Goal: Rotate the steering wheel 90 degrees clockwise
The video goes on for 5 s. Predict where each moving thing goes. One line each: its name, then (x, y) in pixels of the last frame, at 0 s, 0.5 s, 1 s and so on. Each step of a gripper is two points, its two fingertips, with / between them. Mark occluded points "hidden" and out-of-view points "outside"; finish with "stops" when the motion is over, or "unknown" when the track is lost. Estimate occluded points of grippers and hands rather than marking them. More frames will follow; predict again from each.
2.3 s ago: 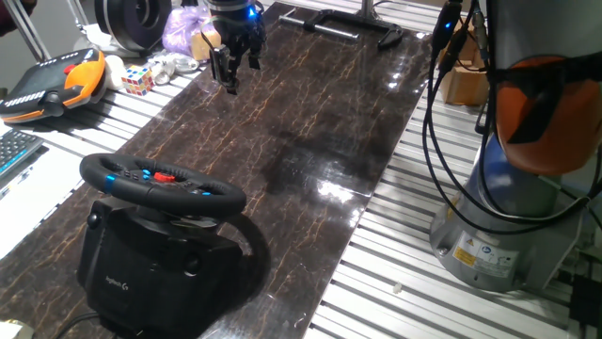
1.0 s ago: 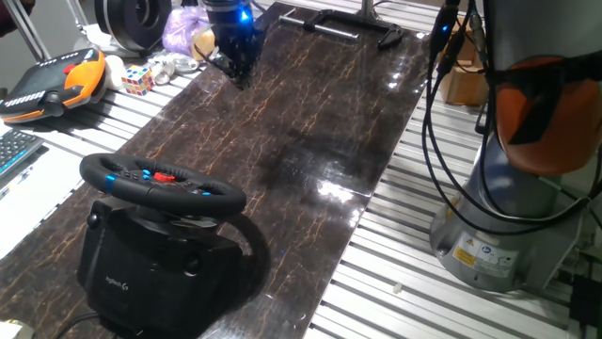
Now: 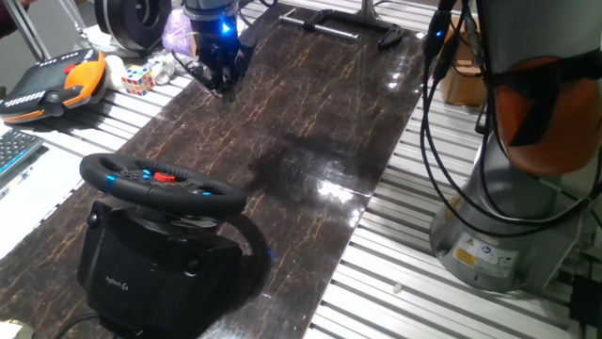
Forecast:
gripper: (227, 102)/(227, 102) (225, 104)/(225, 104) (224, 106)/(224, 106) (225, 106)/(225, 106) (224, 106)/(225, 106) (224, 106)/(224, 106) (224, 106)/(224, 106) (223, 105)/(224, 105) (206, 111)/(207, 111) (190, 124)/(190, 124) (184, 132)/(184, 132)

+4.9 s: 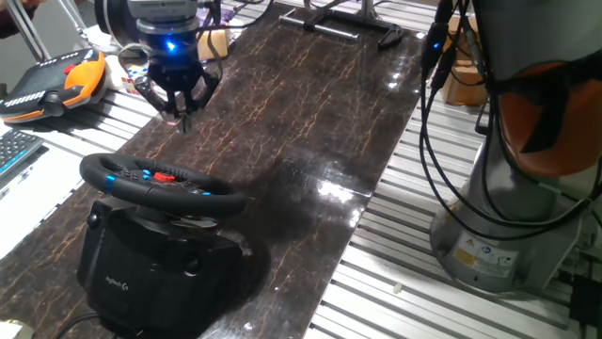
gripper: (185, 130)/(185, 130) (184, 130)/(185, 130) (184, 130)/(185, 130) (182, 131)/(182, 131) (165, 140)/(165, 140) (155, 146)/(155, 146) (149, 149)/(149, 149) (146, 150)/(146, 150) (146, 149)/(146, 149) (143, 150)/(143, 150) (125, 153)/(125, 153)

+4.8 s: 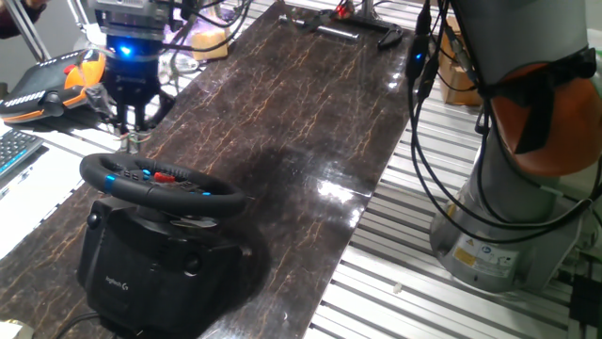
gripper: (128, 152)/(129, 152) (117, 156)/(118, 156) (101, 154)/(128, 157) (80, 152)/(135, 158) (73, 161)/(128, 164) (71, 168)/(123, 170) (75, 170)/(121, 169) (76, 174)/(119, 173) (76, 179)/(118, 177) (80, 180)/(116, 177) (82, 181)/(114, 179)

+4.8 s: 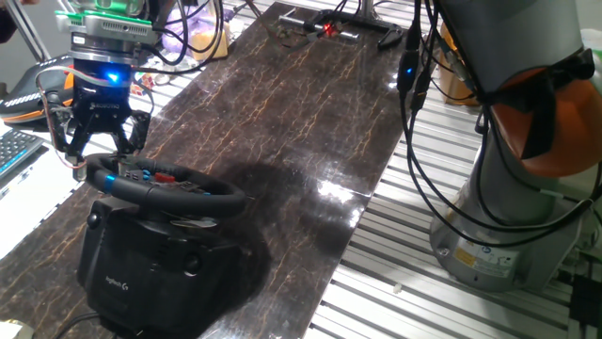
gripper: (80, 180)/(116, 178) (84, 182)/(112, 179) (88, 182)/(109, 180) (88, 181)/(109, 179) (88, 180)/(109, 178) (87, 181)/(109, 179) (87, 181)/(108, 180) (87, 179)/(109, 179) (89, 178)/(111, 177) stops

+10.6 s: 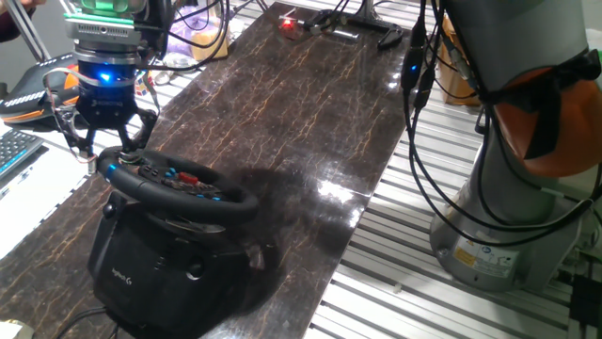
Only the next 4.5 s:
gripper: (97, 173)/(119, 173) (90, 171)/(125, 171) (95, 168)/(122, 168) (99, 165)/(120, 165) (102, 162)/(122, 162) (103, 162)/(123, 162) (104, 163)/(124, 164) (104, 163)/(123, 165) (107, 161)/(125, 163) (109, 160)/(127, 163)

